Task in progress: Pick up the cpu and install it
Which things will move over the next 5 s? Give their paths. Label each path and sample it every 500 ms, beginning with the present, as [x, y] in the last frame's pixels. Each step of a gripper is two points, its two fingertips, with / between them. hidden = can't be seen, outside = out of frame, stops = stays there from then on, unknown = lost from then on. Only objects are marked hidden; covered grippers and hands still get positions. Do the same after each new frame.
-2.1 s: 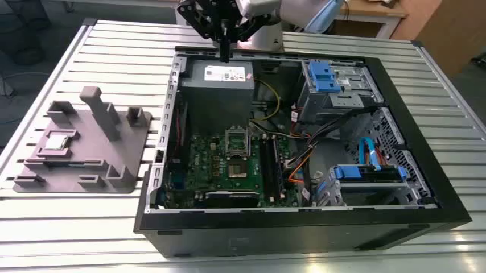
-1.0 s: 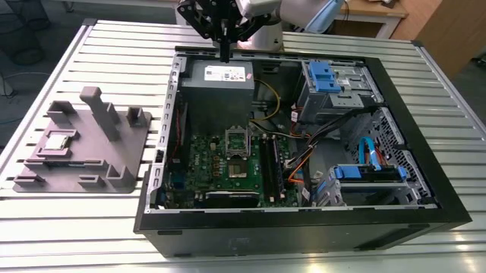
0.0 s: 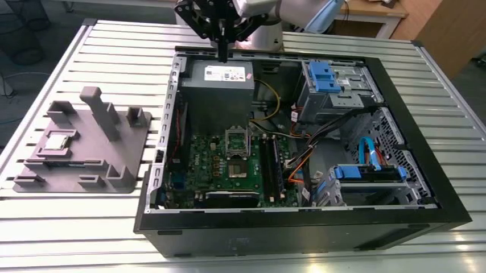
gripper: [224, 60]/[223, 60] [221, 60]/[220, 60] [216, 60]/[215, 60] [209, 60]/[208, 60] [201, 60]/[201, 60] [193, 60]/[192, 60] [183, 60]/[183, 60] [176, 60]/[176, 60] [168, 60]/[168, 60] [164, 60]/[164, 60] [163, 60]/[163, 60]

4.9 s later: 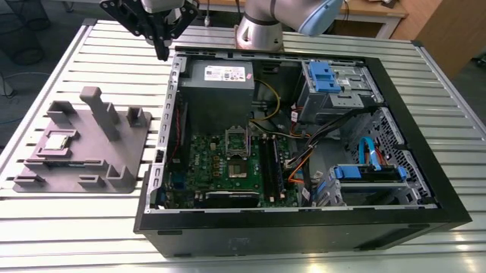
gripper: [164, 60]/[163, 60] [163, 60]/[163, 60] [163, 60]/[162, 60] [160, 60]/[160, 60] [154, 60]/[154, 60] [148, 60]/[147, 60] [141, 61]/[141, 61] [135, 61]/[134, 61] [129, 61]/[129, 61] [125, 62]/[125, 62] [120, 62]/[120, 62]

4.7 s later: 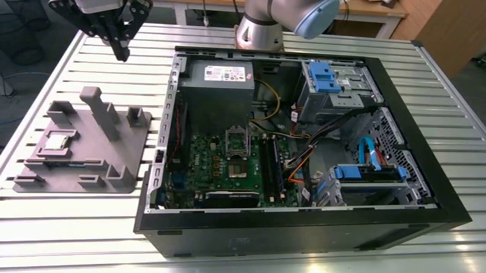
gripper: [123, 62]/[123, 62] [119, 62]/[118, 62] [118, 62]/[118, 62] [117, 62]/[117, 62] [116, 62]/[115, 62] [113, 63]/[113, 63] [109, 63]/[109, 63] [106, 64]/[106, 64] [94, 67]/[93, 67] [87, 67]/[87, 67] [82, 68]/[81, 68]

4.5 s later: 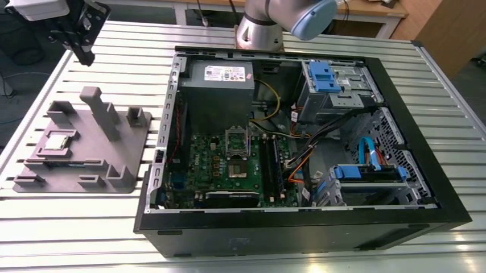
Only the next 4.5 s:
gripper: [87, 67]/[87, 67] [82, 68]/[81, 68] [77, 68]/[76, 68] [71, 69]/[71, 69] [66, 70]/[66, 69] [62, 70]/[61, 70] [56, 71]/[56, 71] [50, 73]/[49, 73] [44, 75]/[44, 75] [41, 77]/[40, 77]

